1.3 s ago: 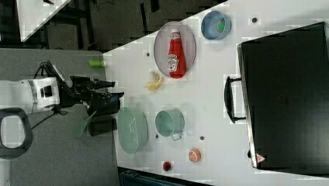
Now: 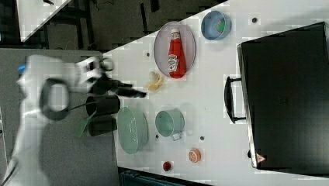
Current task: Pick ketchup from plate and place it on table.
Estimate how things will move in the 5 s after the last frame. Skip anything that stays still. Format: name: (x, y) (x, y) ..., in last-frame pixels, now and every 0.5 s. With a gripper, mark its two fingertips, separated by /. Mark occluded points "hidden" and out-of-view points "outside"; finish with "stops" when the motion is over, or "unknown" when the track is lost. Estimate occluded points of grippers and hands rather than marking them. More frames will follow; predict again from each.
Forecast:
red ketchup bottle: (176, 55) (176, 55) (176, 55) (176, 54) (172, 51) (160, 51) (134, 59) (140, 70) (168, 83) (194, 96) (198, 97)
black robot gripper: (133, 86)/(146, 95) (156, 76)/(165, 79) (173, 69)/(179, 69) (180, 67)/(185, 68) (178, 64)/(183, 64) (165, 67)/(171, 67) (139, 80)/(146, 79) (144, 91)/(151, 91) (169, 101)/(176, 102) (193, 111)/(198, 112) (164, 100)/(174, 107)

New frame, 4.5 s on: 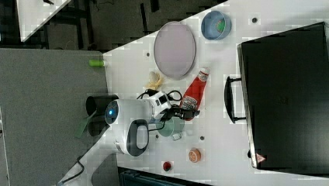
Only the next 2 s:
red ketchup bottle: (194, 96) (198, 97) (203, 99) stops
black robot gripper: (194, 111)/(199, 113) (165, 100)/(175, 107) (136, 90)/(151, 101) (116, 91)/(131, 108) (102, 101)/(114, 122)

